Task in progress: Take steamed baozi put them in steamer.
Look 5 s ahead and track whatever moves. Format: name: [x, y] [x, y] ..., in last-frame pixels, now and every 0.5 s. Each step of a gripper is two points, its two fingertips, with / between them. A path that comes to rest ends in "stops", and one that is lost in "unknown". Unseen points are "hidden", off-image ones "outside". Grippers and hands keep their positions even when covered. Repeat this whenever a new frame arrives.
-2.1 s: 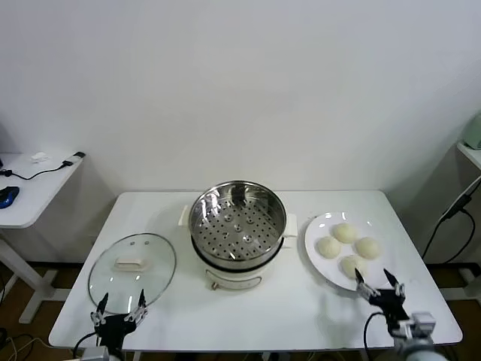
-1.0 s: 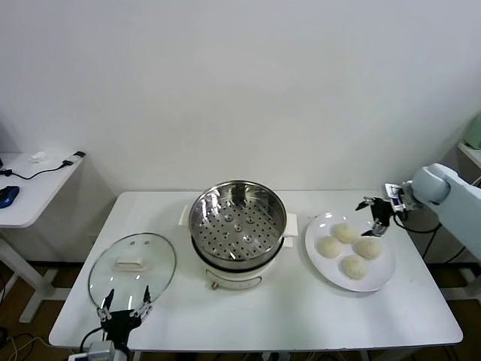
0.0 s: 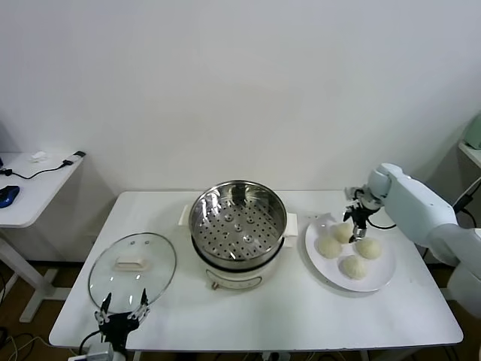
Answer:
white baozi: [344, 232] [343, 231] [315, 183] [261, 186] [244, 200] [239, 204] stops
robot's left gripper: [109, 291]/[143, 286] [109, 292]/[143, 286] [112, 289]/[146, 285] [113, 288]/[148, 284] [112, 288]/[146, 284] [112, 286]/[146, 282] [115, 285]/[149, 281] [113, 281]/[148, 278] [111, 284]/[145, 280] stops
robot's right gripper: [346, 223]/[350, 245] [345, 223]/[348, 240] [305, 167]/[315, 186] [244, 193]/[265, 205] [231, 202]/[252, 207] [227, 203]/[251, 210] [243, 174]/[268, 188] [320, 187]/[335, 211] [333, 223]/[340, 247] [330, 235]/[334, 258] [328, 234]/[331, 253]

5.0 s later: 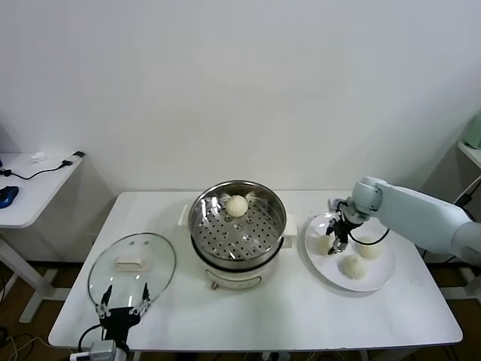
white baozi: [326, 244] [312, 193] [247, 203] [219, 221] [214, 224] stops
white baozi: [354, 266] [354, 266] [354, 266] [354, 266] [354, 266] [354, 266] [354, 266] [355, 266] [354, 264] [345, 246] [305, 197]
robot's right gripper: [328, 234]/[331, 253] [301, 181]/[304, 201] [239, 195]/[240, 217] [221, 214]/[220, 234] [216, 212]/[215, 238] [265, 189]/[272, 214] [344, 221]/[353, 248] [359, 252]/[367, 279] [353, 257]/[359, 281] [348, 240]/[354, 260] [282, 186]/[298, 205]

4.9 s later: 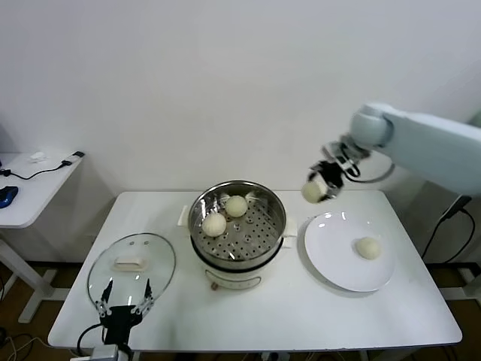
white baozi: [313, 191] [269, 221] [239, 242] [233, 247] stops
white baozi: [368, 247] [368, 247] [368, 247] [368, 247] [368, 247] [368, 247] [368, 247] [368, 247] [368, 245] [329, 204] [279, 187]
robot's right gripper: [300, 185]/[313, 204] [244, 221]/[267, 231] [226, 246]/[249, 250] [216, 245]/[246, 250] [259, 194]/[287, 207] [355, 199]/[374, 222] [372, 228]/[384, 252] [366, 236]/[375, 259] [365, 238]/[371, 255] [342, 195]/[348, 211] [272, 180]/[278, 198]

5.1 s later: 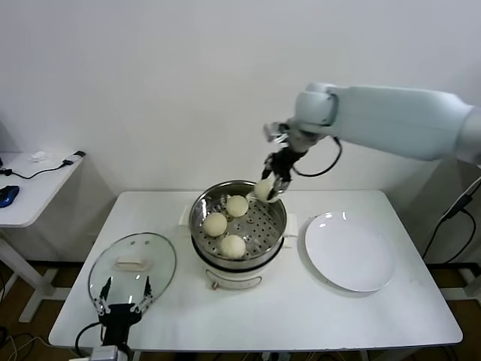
white baozi: [265, 190] [258, 215] [257, 225] stops
robot's left gripper: [110, 276]/[147, 274] [107, 276]/[144, 275] [107, 275]/[143, 274] [107, 275]/[144, 273] [103, 266]/[141, 264] [99, 255]/[137, 253] [91, 250]/[130, 252] [109, 258]/[130, 270] [117, 254]/[126, 268] [118, 247]/[125, 261] [122, 250]/[125, 256]
robot's right gripper: [263, 185]/[269, 203] [254, 212]/[259, 229] [253, 217]/[258, 238] [247, 195]/[253, 221] [276, 136]/[262, 159] [355, 159]/[330, 171] [383, 228]/[356, 232] [384, 257]/[355, 258] [387, 264]/[357, 265] [388, 267]/[358, 267] [386, 270]/[356, 271]

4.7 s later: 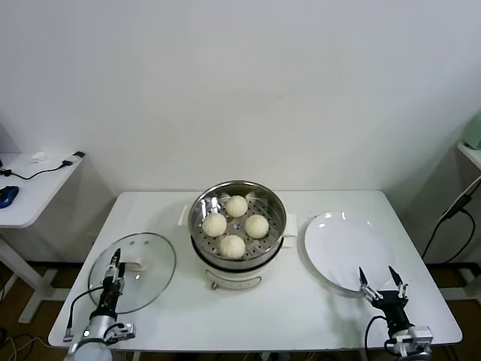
glass lid with white handle: [132, 273] [130, 273] [134, 261] [142, 240] [171, 225] [219, 219] [237, 218] stops
robot's left gripper: [119, 248]/[125, 260] [125, 253]/[126, 256] [111, 248]/[112, 250] [101, 213]/[102, 214] [157, 200]/[158, 202] [209, 191]/[210, 193] [231, 190]/[232, 192] [231, 197]/[231, 198] [232, 198]/[232, 200] [237, 191]/[240, 205] [222, 186]/[237, 207]

